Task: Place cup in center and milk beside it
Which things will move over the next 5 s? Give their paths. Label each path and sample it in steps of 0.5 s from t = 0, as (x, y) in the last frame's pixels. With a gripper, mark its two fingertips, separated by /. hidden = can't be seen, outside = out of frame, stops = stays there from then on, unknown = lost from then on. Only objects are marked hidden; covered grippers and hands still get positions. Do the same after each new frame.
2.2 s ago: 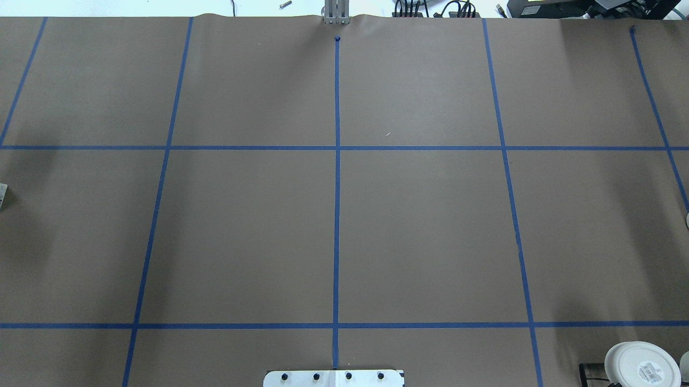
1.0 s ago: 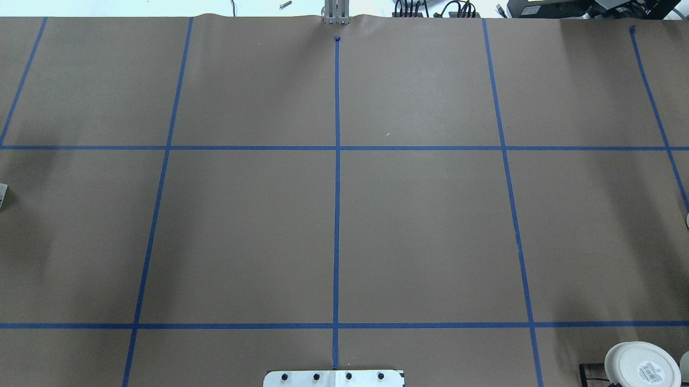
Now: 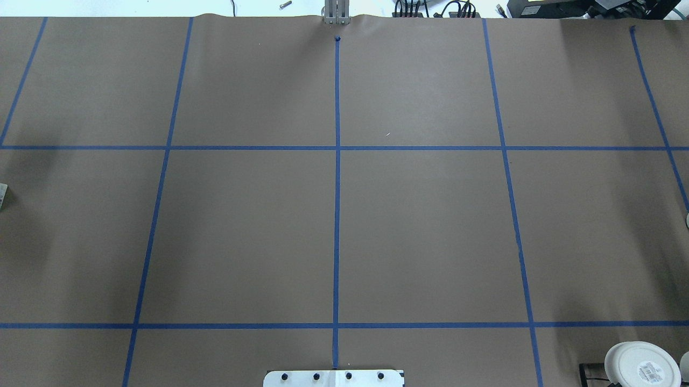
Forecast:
white mug: (688, 220) (688, 220) (688, 217) (681, 197) (607, 139) (473, 125) (374, 171) (337, 202) (335, 212) stops
right gripper: outside outside outside outside (604, 136)/(610, 137) (460, 119)/(467, 119) (356, 164)/(362, 164) (317, 195)/(323, 195) (312, 201)/(319, 200) (298, 148)/(314, 146) (430, 73)/(439, 65)

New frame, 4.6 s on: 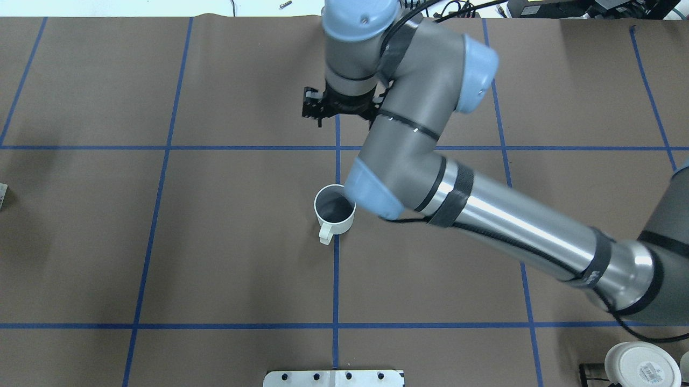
blue and white milk carton: (2, 195) (2, 195) (2, 195) (2, 195) (2, 195) (2, 195) (2, 195) (2, 195) (2, 194) (3, 191) (41, 180)
right gripper: (320, 126)/(333, 121) (477, 69)/(485, 60) (644, 78)/(649, 72) outside outside outside outside outside outside outside outside

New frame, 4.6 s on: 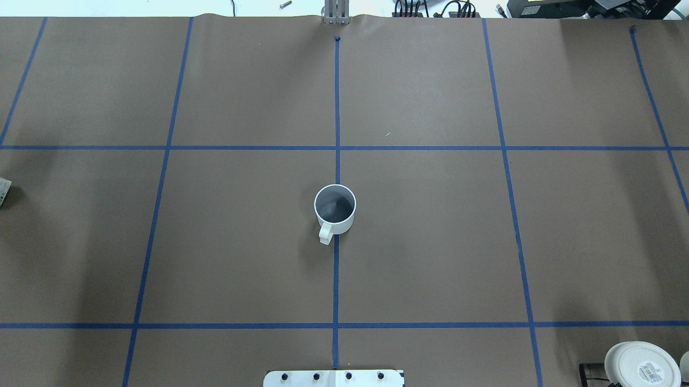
blue and white milk carton: (3, 190) (55, 176) (106, 162) (160, 158) (220, 181) (280, 203) (293, 208) stops
left gripper: outside outside outside (153, 147)/(149, 125) (214, 172)/(214, 151) (276, 197)/(279, 176) (289, 200)/(292, 177) (290, 198)/(293, 173) (237, 175)/(241, 152) (152, 139)/(157, 121) (107, 119)/(112, 104)

